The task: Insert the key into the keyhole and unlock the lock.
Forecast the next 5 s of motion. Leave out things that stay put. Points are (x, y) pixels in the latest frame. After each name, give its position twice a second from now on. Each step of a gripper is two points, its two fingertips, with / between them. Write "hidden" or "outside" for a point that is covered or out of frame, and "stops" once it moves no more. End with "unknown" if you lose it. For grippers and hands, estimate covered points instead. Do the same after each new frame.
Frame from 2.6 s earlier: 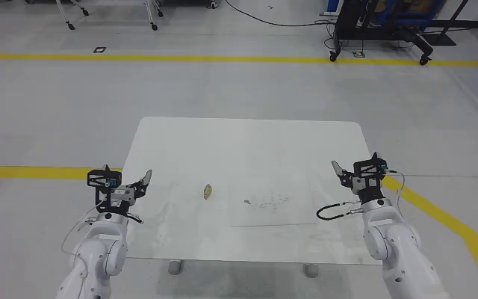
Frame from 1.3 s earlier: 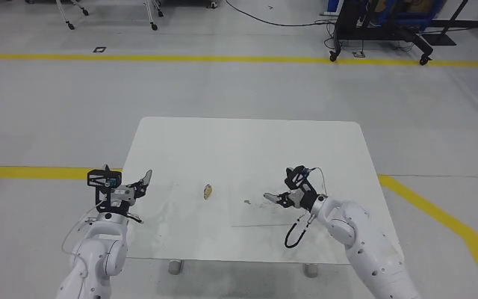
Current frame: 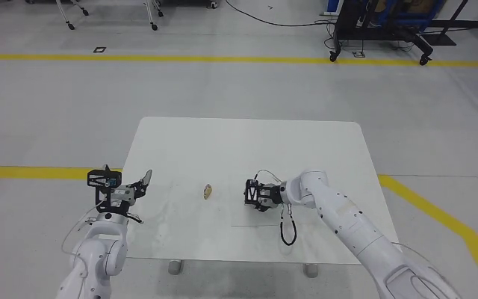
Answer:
small silver key: (247, 202) hidden hidden hidden hidden hidden hidden (253, 186) (252, 181) (245, 177) (232, 174)
white sheet of paper: (273, 200) (273, 193) (273, 194) (273, 190) (274, 190) (278, 201) (284, 213) (285, 225) (284, 229) stops
robot's left gripper: (107, 167)/(155, 172) (107, 167)/(155, 172) (118, 171)/(164, 180) (188, 179)/(219, 214) (213, 181)/(239, 216) (220, 177)/(247, 209) (221, 175)/(248, 205) (211, 162)/(243, 189) (177, 158)/(214, 178) (191, 161)/(212, 174) (207, 168)/(211, 182)
robot's right gripper: (245, 207)/(246, 195) (246, 196)/(246, 195) (245, 196)/(246, 196) (246, 193)/(246, 193) (247, 192)/(247, 192) (248, 193)/(248, 192) (250, 189)/(250, 189) (253, 184)/(253, 184) (252, 177)/(252, 177) (251, 177)/(251, 177) (234, 166)/(234, 166)

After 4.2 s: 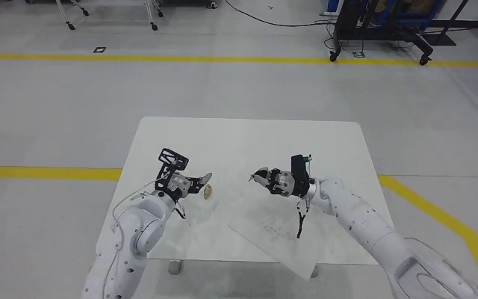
small silver key: (251, 178) (240, 176) (226, 173) (222, 171) (221, 170) (220, 168) (220, 166) (225, 189) (226, 191) (229, 188) (243, 182)
robot's left gripper: (177, 157)/(215, 177) (199, 165)/(204, 173) (215, 171)/(220, 182) (221, 173)/(224, 178) (222, 172)/(222, 173) (220, 171)/(220, 171) (216, 168)/(217, 169) (222, 190)/(222, 190) (224, 192)/(224, 192) (222, 186)/(224, 188) (196, 180)/(226, 197)
robot's right gripper: (253, 176)/(253, 176) (244, 173)/(244, 173) (228, 168)/(228, 167) (225, 166)/(225, 166) (225, 166)/(225, 166) (225, 166)/(225, 166) (232, 171)/(230, 162) (233, 186)/(233, 181) (227, 191)/(227, 190) (231, 186)/(231, 185) (258, 173)/(258, 172)

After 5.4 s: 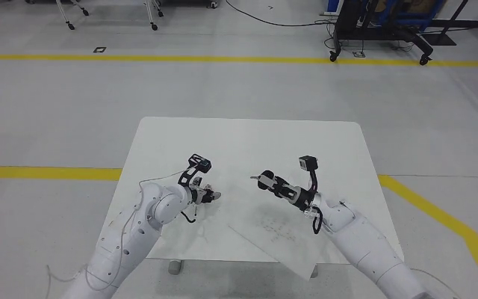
brass padlock: (208, 192) (209, 189) (211, 181) (215, 171) (218, 166) (220, 166) (221, 171) (219, 176) (212, 174) (208, 167) (211, 161)
small silver key: (255, 177) (255, 178) (255, 178) (242, 175) (219, 173) (222, 163) (231, 154) (229, 156) (223, 161) (229, 161) (233, 162)
robot's left gripper: (199, 183)/(223, 196) (210, 186)/(210, 187) (220, 173)/(220, 173) (214, 165)/(214, 164) (215, 162)/(215, 161) (217, 164)/(217, 163) (218, 167)/(217, 166) (220, 172)/(220, 172) (217, 167)/(217, 167) (212, 161)/(211, 161) (214, 152)/(214, 152)
robot's right gripper: (259, 177)/(259, 177) (258, 177)/(258, 177) (258, 177)/(258, 177) (248, 170)/(248, 170) (214, 183)/(214, 183) (227, 161)/(227, 160) (239, 154)/(239, 154) (233, 154)/(233, 154) (226, 162)/(226, 162) (231, 160)/(231, 160) (241, 159)/(241, 159)

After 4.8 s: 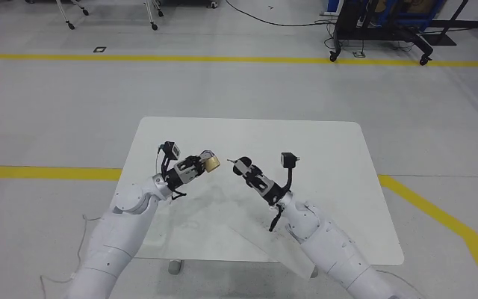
small silver key: (232, 161) (233, 163) (224, 166) stops
robot's right gripper: (236, 161)/(236, 161) (233, 167)/(233, 167) (227, 165)/(227, 166) (223, 168)/(223, 168) (226, 165)/(226, 165) (226, 164)/(226, 164) (226, 162)/(226, 162) (226, 160)/(227, 160) (225, 163)/(225, 163) stops

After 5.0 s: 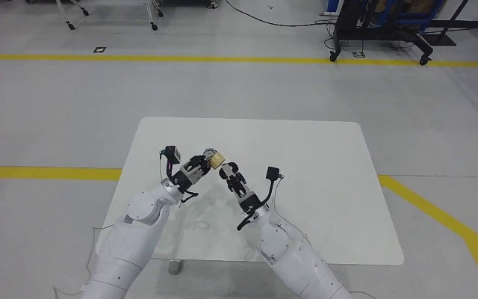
robot's right gripper: (224, 164)/(224, 164) (222, 165)/(222, 165) (221, 165)/(221, 165) (223, 162)/(224, 163) (223, 163)/(227, 164) (225, 169)/(226, 169) (224, 165)/(224, 165) (224, 165)/(227, 167) (240, 160)/(223, 177) (225, 166)/(225, 167) (229, 165)/(225, 170)

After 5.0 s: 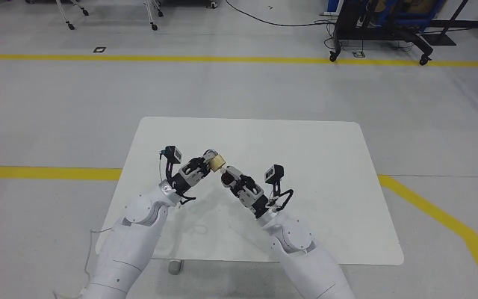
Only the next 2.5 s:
brass padlock: (215, 161) (216, 161) (217, 159) (228, 172) (240, 184) (249, 194)
small silver key: (222, 169) (222, 169) (223, 167) (233, 181) (243, 195) (251, 206)
robot's left gripper: (217, 151)/(217, 151) (217, 152)/(217, 151) (218, 152)/(217, 151) (217, 151)/(217, 151) (218, 153)/(218, 153) (259, 193)/(259, 192)
robot's right gripper: (229, 165)/(225, 170) (222, 170)/(222, 170) (223, 168)/(223, 168) (226, 167)/(226, 168) (270, 143)/(240, 168) (326, 132)/(301, 145)

